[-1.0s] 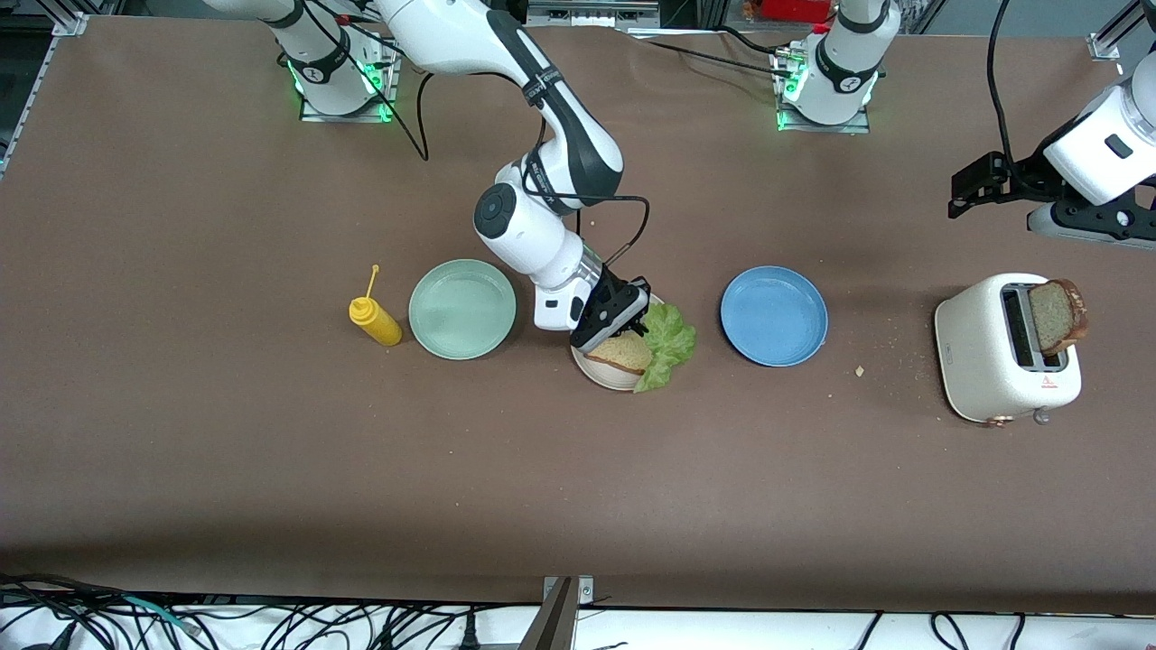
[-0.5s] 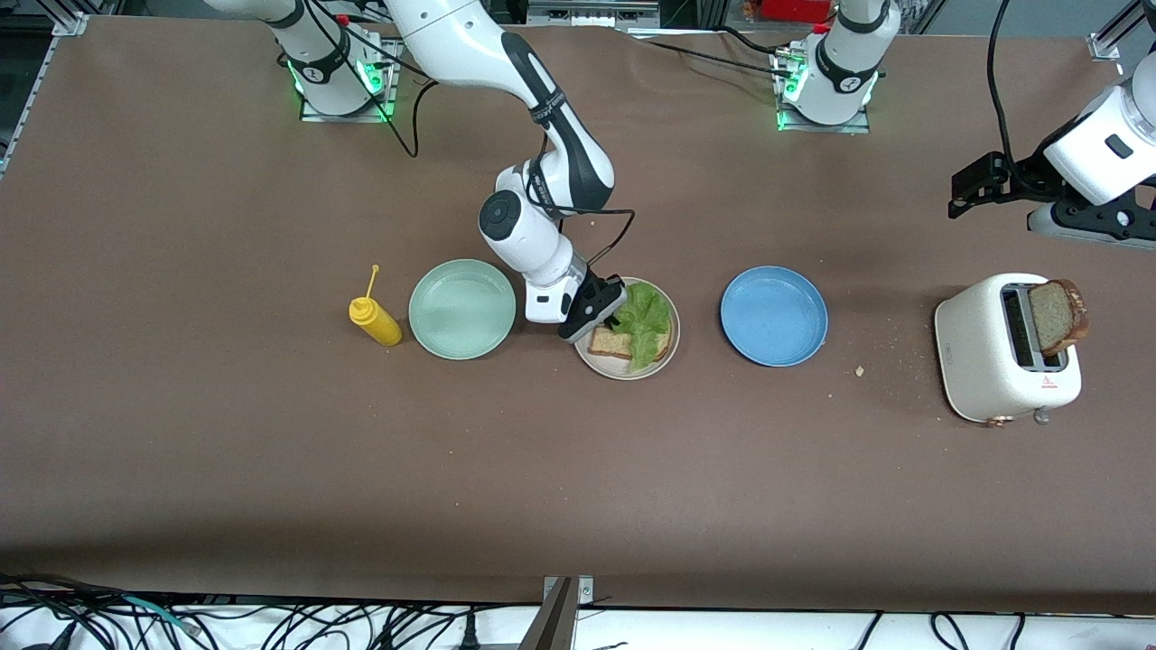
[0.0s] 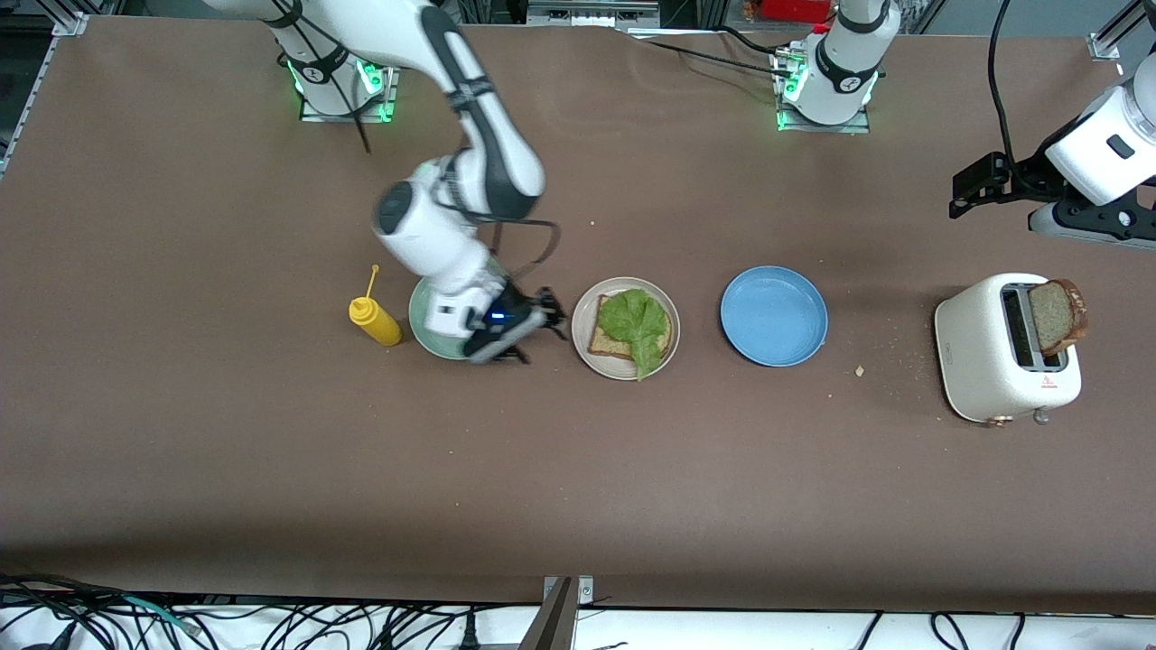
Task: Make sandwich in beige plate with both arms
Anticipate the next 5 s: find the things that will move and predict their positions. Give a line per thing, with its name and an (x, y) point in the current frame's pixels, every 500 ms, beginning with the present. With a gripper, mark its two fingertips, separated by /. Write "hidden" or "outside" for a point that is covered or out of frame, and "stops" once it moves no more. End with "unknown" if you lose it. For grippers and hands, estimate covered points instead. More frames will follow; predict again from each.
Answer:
brown-crusted bread slice: (1058, 316) (1058, 316) (1058, 316) (1058, 316) (1058, 316) (1058, 316) (1060, 316) (1069, 308) (1030, 286) (860, 279) (717, 285)
robot's left gripper: (954, 211)/(1026, 222) (955, 211)/(1027, 222) (957, 212)/(1028, 223) (1034, 243)/(1100, 243) (1086, 297)/(1148, 299) (1057, 310)/(1113, 313) (1054, 309)/(1079, 310) (1080, 299)/(1087, 300) (1049, 266)/(1055, 268) (868, 265)/(871, 268) (729, 286)/(730, 288)
robot's right gripper: (528, 359)/(562, 338) (365, 326)/(407, 303) (254, 281)/(301, 258) (175, 235)/(239, 225) (130, 205)/(204, 202) (137, 212)/(208, 209) (159, 216)/(230, 207) (146, 224)/(216, 216) (138, 231)/(211, 224) (127, 241)/(203, 234) (125, 241)/(200, 234)

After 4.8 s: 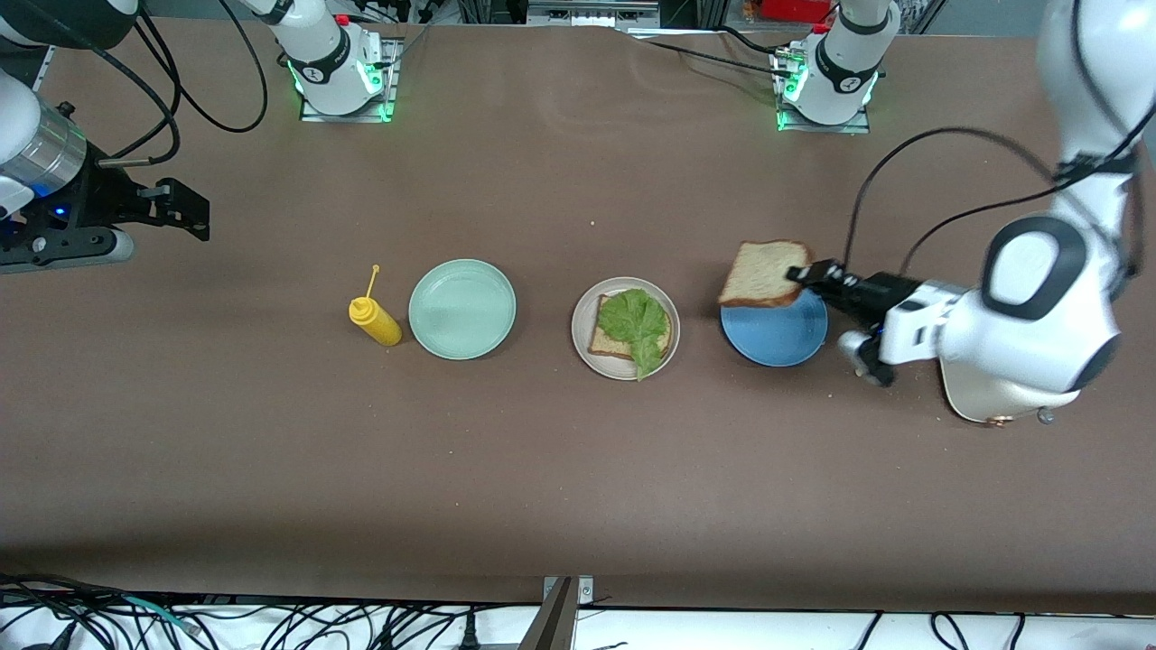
brown-crusted bread slice: (766, 274) (655, 299) (626, 321) (621, 327) stops
robot's left gripper: (785, 273)/(787, 275) (678, 299)/(679, 300) (644, 318)/(645, 320) (647, 320)/(653, 329) (686, 322)/(702, 347) (731, 323)/(751, 354) (799, 318)/(834, 353) (878, 282)/(941, 310) (934, 232)/(1008, 251) (925, 225)/(996, 243) (924, 226)/(995, 245)

